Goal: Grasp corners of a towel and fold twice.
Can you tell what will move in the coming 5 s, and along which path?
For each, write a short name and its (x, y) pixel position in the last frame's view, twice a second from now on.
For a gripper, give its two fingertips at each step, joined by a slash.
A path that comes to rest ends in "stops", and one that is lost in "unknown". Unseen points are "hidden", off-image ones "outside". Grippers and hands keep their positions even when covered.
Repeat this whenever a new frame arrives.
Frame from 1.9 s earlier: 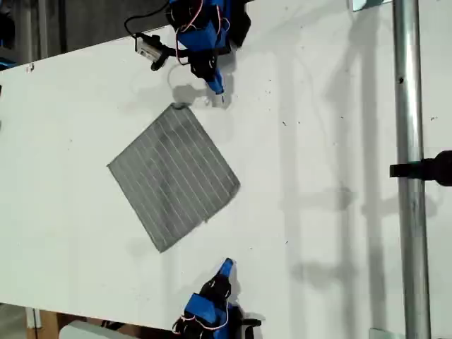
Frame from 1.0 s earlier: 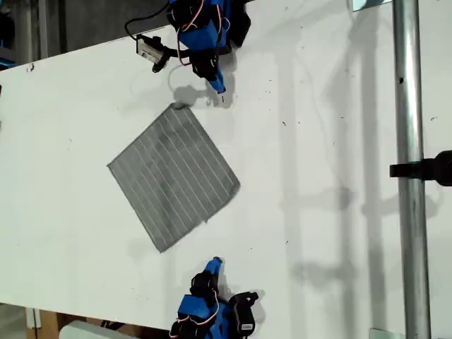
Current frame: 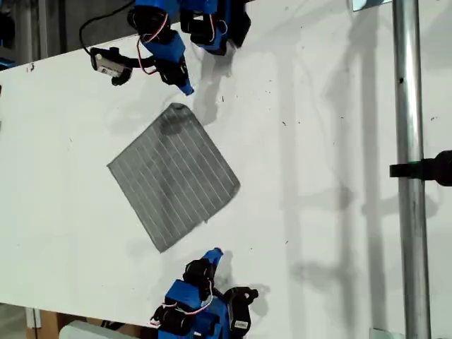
robot's left gripper: (217, 246)/(217, 246) (226, 228)/(226, 228) (228, 228)/(228, 230) (230, 228)/(229, 231) (222, 223)/(221, 227) (205, 216)/(204, 221) (211, 203)/(205, 219) (216, 190)/(208, 206) (221, 183)/(215, 198) (221, 183)/(217, 195) (222, 187)/(220, 192)
robot's right gripper: (187, 88)/(187, 88) (162, 90)/(163, 101) (157, 99)/(162, 116) (156, 98)/(162, 114) (166, 99)/(172, 114) (171, 102)/(171, 103) (171, 103)/(171, 103) (171, 103)/(171, 103) (172, 103)/(172, 104) (173, 106)/(173, 106) (175, 109)/(175, 109)

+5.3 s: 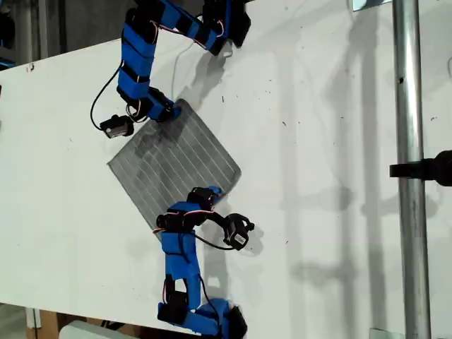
gray striped towel: (174, 171) (174, 171) (174, 171) (176, 179) (179, 184) (180, 184) (180, 184) (179, 184) (190, 186) (208, 188) (199, 190)
robot's left gripper: (218, 187)/(216, 191) (227, 178)/(223, 190) (229, 179)/(228, 181) (229, 197)/(229, 198) (230, 205)/(224, 216) (226, 199)/(215, 218) (237, 200)/(228, 218) (232, 199)/(232, 200) (240, 204)/(240, 205) (277, 228)/(277, 229) (218, 231)/(218, 232)
robot's right gripper: (177, 111)/(177, 111) (177, 111)/(177, 111) (177, 111)/(177, 111) (181, 115)/(181, 115) (185, 121)/(185, 121) (185, 119)/(185, 119) (184, 119)/(184, 119) (184, 119)/(184, 119) (193, 120)/(194, 120) (241, 117)/(241, 117) (180, 127)/(180, 127)

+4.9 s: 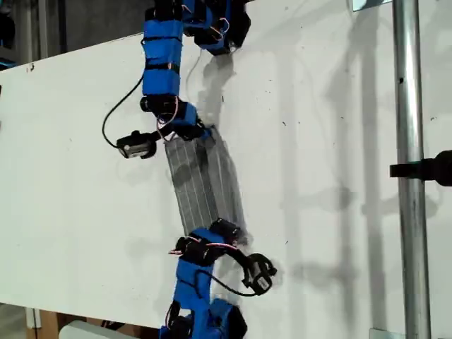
gray striped towel: (203, 189) (186, 191) (190, 191) (191, 190) (191, 188) (195, 189) (196, 189) (196, 189) (197, 190) (200, 190) (202, 155)
robot's left gripper: (239, 230)/(239, 230) (182, 237)/(182, 237) (198, 239)/(198, 239) (214, 236)/(213, 240) (207, 251)/(204, 265) (213, 273)/(213, 284) (223, 267)/(223, 268) stops
robot's right gripper: (201, 124)/(202, 125) (150, 140)/(150, 140) (165, 134)/(165, 135) (179, 128)/(179, 128) (171, 116)/(178, 132) (166, 78)/(165, 97) (180, 83)/(176, 97) (173, 116)/(177, 137) (174, 132)/(179, 152) (180, 154)/(183, 163) (185, 103)/(186, 104)

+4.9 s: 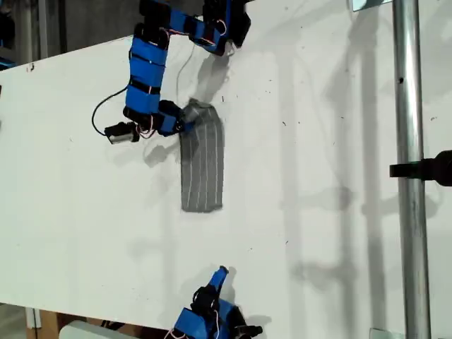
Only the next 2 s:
gray striped towel: (202, 157) (204, 142) stops
robot's left gripper: (225, 268)/(225, 268) (225, 268)/(225, 268) (225, 267)/(225, 268) (224, 260)/(224, 261) (231, 259)/(231, 260)
robot's right gripper: (187, 115)/(187, 116) (189, 127)/(189, 127) (175, 148)/(178, 168) (188, 98)/(188, 101) (207, 86)/(205, 90)

